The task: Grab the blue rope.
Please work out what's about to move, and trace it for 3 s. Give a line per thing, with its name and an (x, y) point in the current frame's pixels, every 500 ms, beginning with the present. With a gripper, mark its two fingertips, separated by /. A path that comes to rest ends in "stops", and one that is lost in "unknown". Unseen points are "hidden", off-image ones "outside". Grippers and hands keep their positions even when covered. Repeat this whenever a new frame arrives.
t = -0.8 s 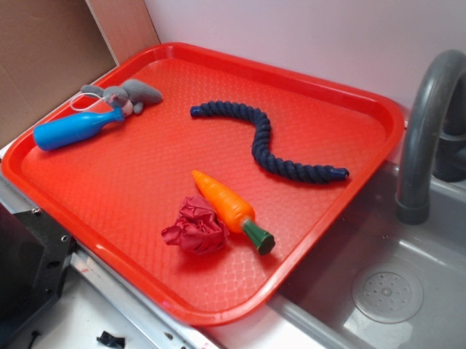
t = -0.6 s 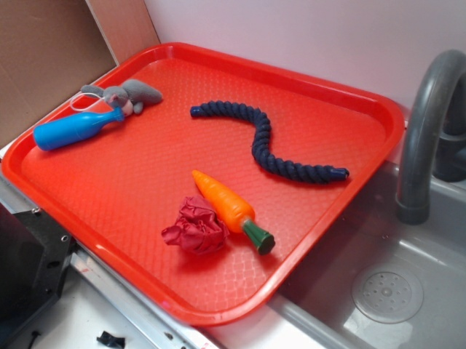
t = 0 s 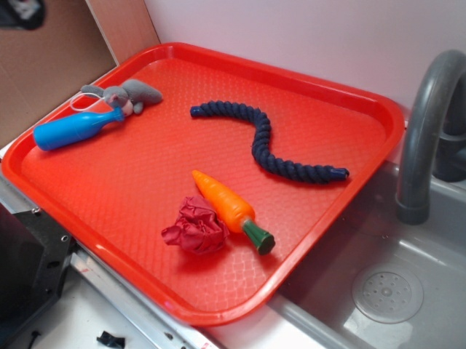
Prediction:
dark blue rope: (264, 142) (264, 142) (264, 142) (264, 142) (264, 142) (261, 130) (259, 118)
robot's right gripper: outside/(30, 17) (96, 73)/(164, 47) (191, 126)/(250, 96) (230, 152)/(284, 126) (255, 152)/(302, 130) (264, 152)/(288, 144) (254, 131)/(277, 126)

